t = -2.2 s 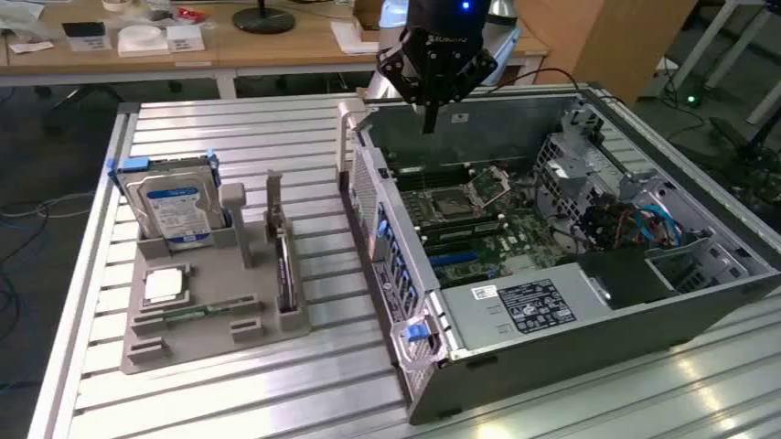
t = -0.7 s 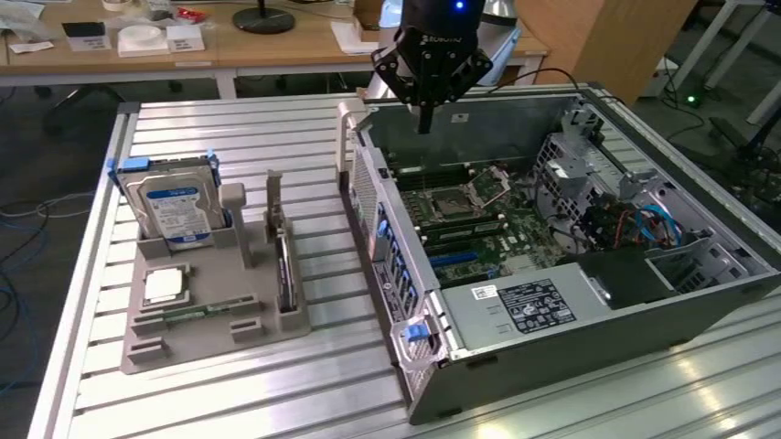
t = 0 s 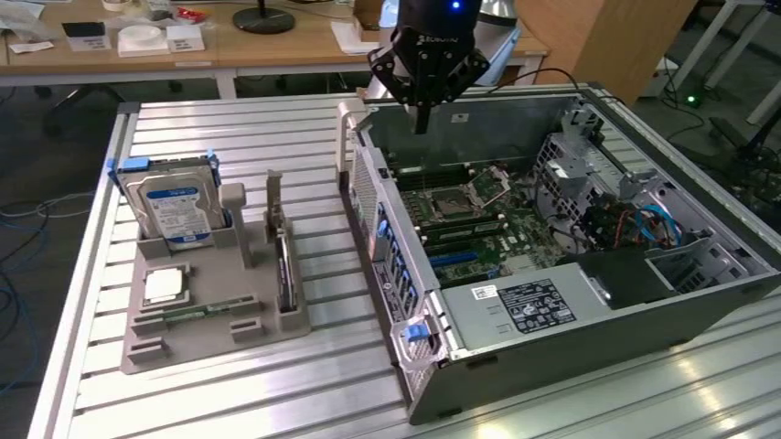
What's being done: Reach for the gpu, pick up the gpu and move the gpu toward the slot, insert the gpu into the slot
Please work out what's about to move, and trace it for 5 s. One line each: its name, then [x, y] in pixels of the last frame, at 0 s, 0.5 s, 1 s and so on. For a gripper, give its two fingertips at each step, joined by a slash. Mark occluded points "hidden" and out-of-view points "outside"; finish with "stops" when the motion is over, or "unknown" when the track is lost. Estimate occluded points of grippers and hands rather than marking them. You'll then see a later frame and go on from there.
gripper: [417, 129]/[416, 129] [415, 129]/[415, 129] [414, 129]/[413, 129] [412, 129]/[412, 129] [410, 130]/[410, 130] [408, 130]/[408, 130] [406, 130]/[405, 130] [403, 130]/[403, 130] [400, 130]/[400, 130] [397, 131]/[397, 131] [392, 131]/[391, 131]

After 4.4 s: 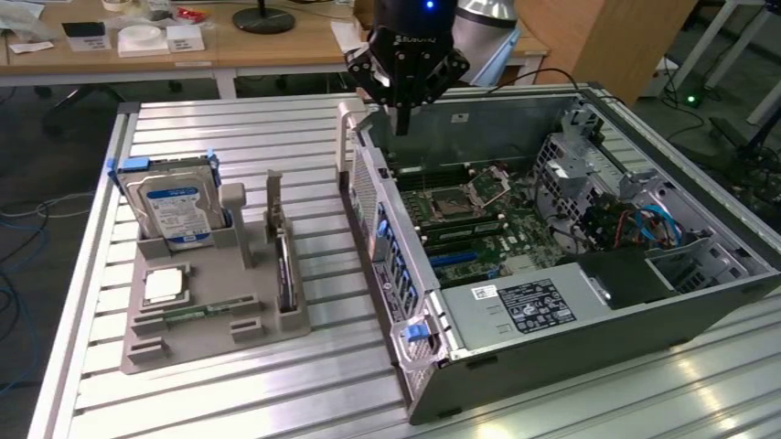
gripper: [398, 131]/[397, 131] [393, 131]/[393, 131] [388, 131]/[387, 131] [382, 132]/[382, 132] [374, 132]/[374, 132] [365, 133]/[364, 133] [355, 134]/[355, 134] [343, 135]/[343, 135] [332, 136]/[331, 136] [319, 137]/[319, 137] [306, 138]/[306, 138]

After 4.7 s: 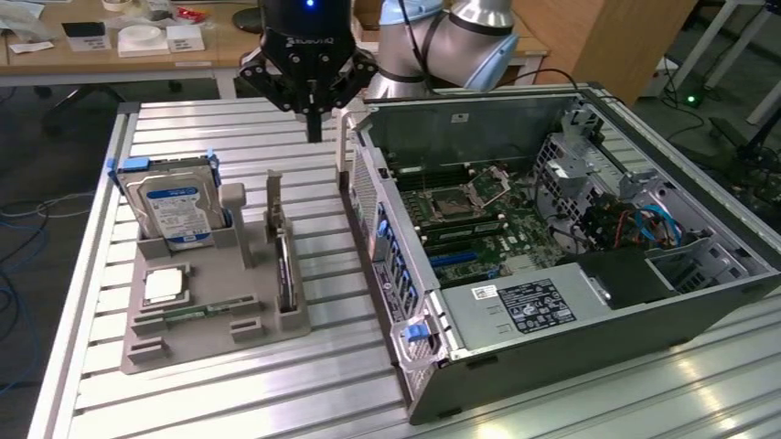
gripper: [314, 137]/[313, 137] [302, 138]/[301, 139] [290, 139]/[289, 139] [277, 141]/[276, 141] [265, 141]/[265, 142] [257, 142]/[257, 142] [257, 142]/[256, 142] [257, 142]/[256, 142] [257, 142]/[256, 142] [265, 142]/[248, 143] [274, 140]/[239, 143]

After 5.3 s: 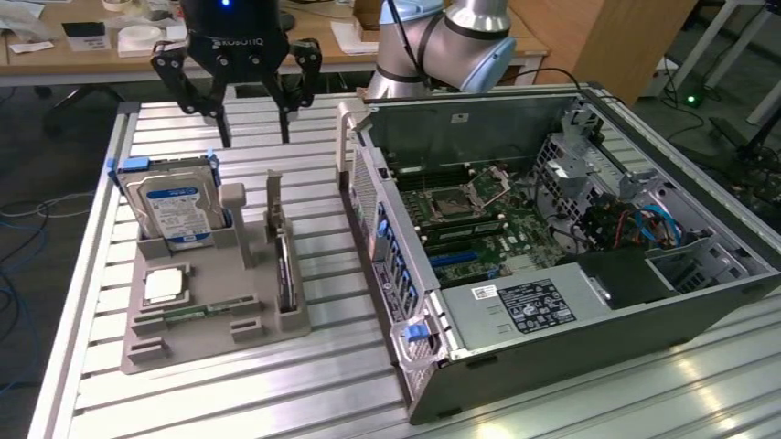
gripper: [280, 139]/[232, 142] [283, 138]/[228, 142] [283, 140]/[228, 145] [284, 145]/[229, 150] [285, 152]/[231, 157] [287, 158]/[234, 164] [288, 164]/[235, 170] [289, 170]/[237, 176] [289, 174]/[237, 181] [290, 179]/[238, 186] [296, 182]/[233, 190]

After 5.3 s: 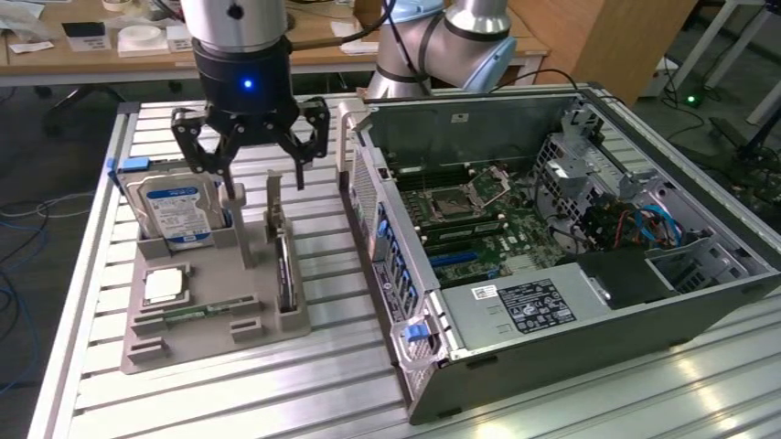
gripper: [296, 186]/[234, 193] [296, 192]/[235, 199] [297, 197]/[237, 205] [298, 204]/[238, 212] [298, 211]/[239, 219] [299, 217]/[241, 225] [299, 223]/[242, 231] [300, 228]/[243, 237] [300, 233]/[244, 242] [301, 239]/[246, 247] [302, 244]/[247, 252]

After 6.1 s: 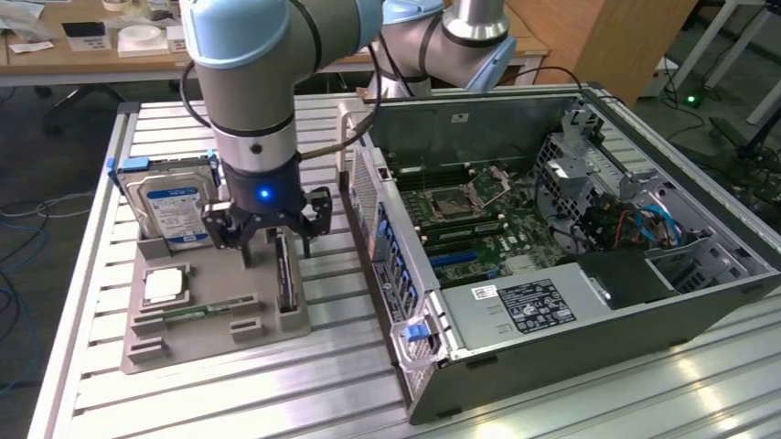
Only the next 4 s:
gripper: [303, 254]/[250, 261] [303, 258]/[251, 265] [304, 262]/[252, 269] [305, 264]/[254, 271] [305, 264]/[254, 271] [303, 265]/[257, 272] [300, 267]/[263, 272] stops

